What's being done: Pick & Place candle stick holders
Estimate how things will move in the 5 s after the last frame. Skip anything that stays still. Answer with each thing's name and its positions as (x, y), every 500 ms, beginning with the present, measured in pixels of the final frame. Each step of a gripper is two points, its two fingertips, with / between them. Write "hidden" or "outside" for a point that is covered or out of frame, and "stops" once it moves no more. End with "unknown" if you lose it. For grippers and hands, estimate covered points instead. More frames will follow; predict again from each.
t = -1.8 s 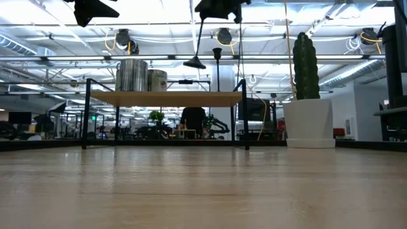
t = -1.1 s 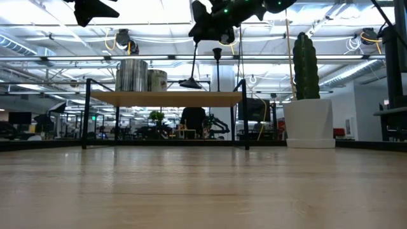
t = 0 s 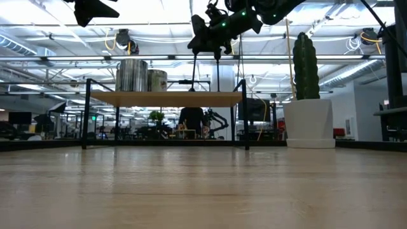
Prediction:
robot's right gripper: (189, 46)/(194, 49) (191, 45)/(196, 48) (191, 45)/(197, 49) (192, 47)/(197, 50) (193, 48)/(199, 51) (192, 47)/(199, 51) (194, 38)/(202, 44) (226, 14)/(229, 23) outside outside outside

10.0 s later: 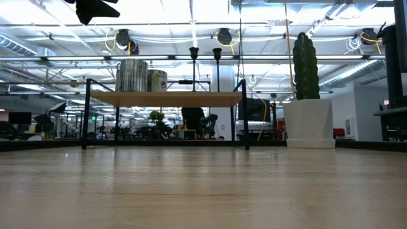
tall black candlestick holder: hidden hidden hidden hidden hidden hidden hidden (237, 36) (224, 42) (222, 41) (218, 38)
robot's left gripper: (121, 15)/(118, 2) (121, 15)/(118, 2) (121, 15)/(118, 2) (121, 15)/(118, 2) (121, 15)/(118, 1) (122, 12)/outside (122, 12)/outside (122, 12)/outside (123, 11)/outside outside outside
robot's right gripper: outside outside outside outside outside outside outside (247, 16)/(247, 17) (234, 24)/(234, 24) stops

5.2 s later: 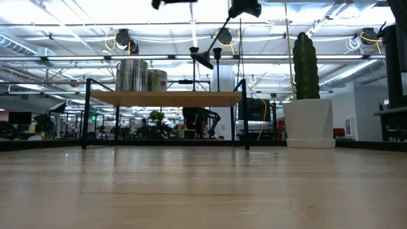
tall black candlestick holder: (216, 36) (207, 27) (200, 27) (186, 19) (183, 15) (181, 19) (195, 24) (208, 29) (222, 34) (219, 52) (216, 63)
robot's left gripper: outside (217, 7)/outside (219, 0)/outside (218, 5)/outside (221, 1)/(222, 0) (219, 5)/(220, 4) (215, 13)/(216, 12) outside (233, 17)/(234, 17) (228, 40)/(229, 39) (222, 50)/(222, 50)
robot's right gripper: (231, 17)/(231, 18) (225, 6)/(226, 7) (219, 4)/(219, 5) outside outside outside outside outside outside outside outside

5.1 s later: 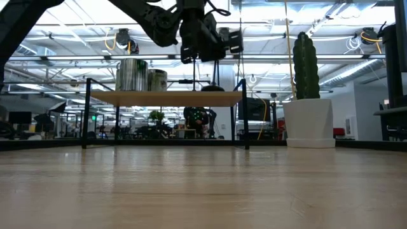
robot's left gripper: (222, 53)/(223, 53) (220, 55)/(221, 55) (220, 58)/(221, 57) (217, 57)/(223, 56) (212, 51)/(222, 50) (206, 47)/(221, 47) (199, 31)/(215, 33) outside outside outside (142, 5)/outside

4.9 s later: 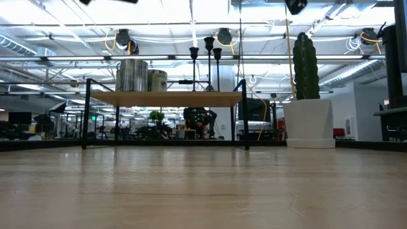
robot's left gripper: outside (150, 32)/(154, 19) (108, 31)/(108, 16) (98, 51)/(96, 36) (100, 52)/(97, 35) (104, 64)/(97, 49) (103, 69)/(97, 56) stops
robot's right gripper: outside outside outside outside outside (342, 20)/(333, 28) (324, 64)/(319, 69) stops

